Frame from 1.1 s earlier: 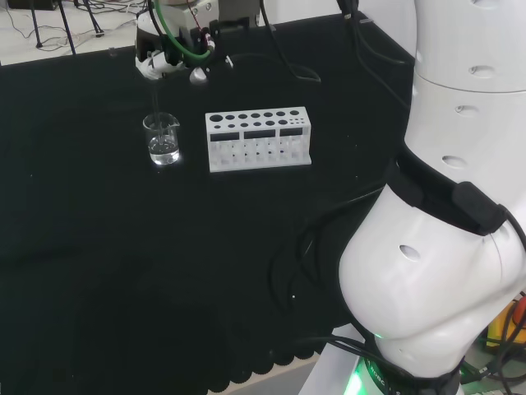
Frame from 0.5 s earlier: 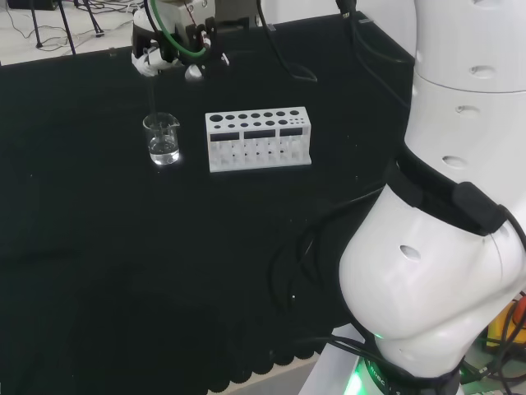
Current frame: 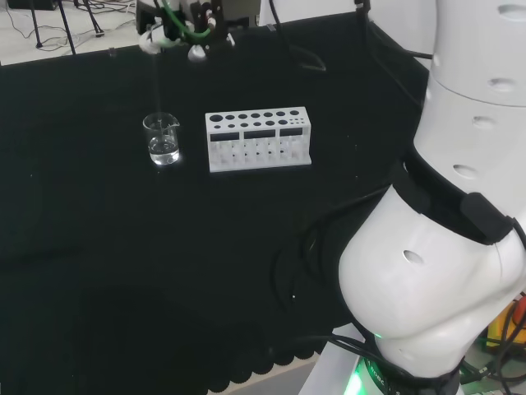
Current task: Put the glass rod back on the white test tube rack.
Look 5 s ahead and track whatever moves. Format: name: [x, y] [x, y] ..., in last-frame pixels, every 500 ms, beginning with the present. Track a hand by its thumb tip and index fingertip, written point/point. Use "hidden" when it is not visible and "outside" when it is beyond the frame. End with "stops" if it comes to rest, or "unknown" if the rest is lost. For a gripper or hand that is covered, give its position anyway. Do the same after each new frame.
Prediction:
clear glass rod: [157, 81] [182, 61] [220, 50] [239, 49] [251, 51] [264, 52] [268, 55] [270, 61] [274, 65] [274, 69] [266, 78]
five-fingered robot hand: [153, 49]/[145, 42] [180, 37]/[171, 30] [219, 28]/[210, 21] [238, 28]/[229, 20] [251, 29]/[243, 22] [265, 30]/[256, 23] [269, 35]/[261, 27] [271, 40]/[263, 33] [276, 45]/[268, 37] [276, 49]/[270, 41] [265, 57]/[257, 49]

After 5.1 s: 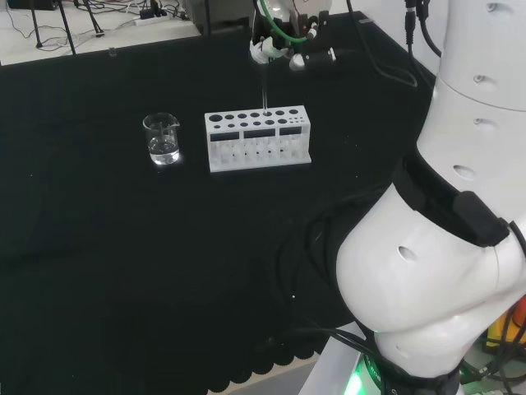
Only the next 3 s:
clear glass rod: [265, 80] [270, 88] [268, 90] [266, 97] [265, 102] stops
five-fingered robot hand: [262, 58]/[255, 51] [270, 66]/[263, 58] [268, 67]/[261, 60] [265, 70]/[258, 62] [269, 74]/[258, 59] [277, 75]/[260, 51] [284, 64]/[266, 37]

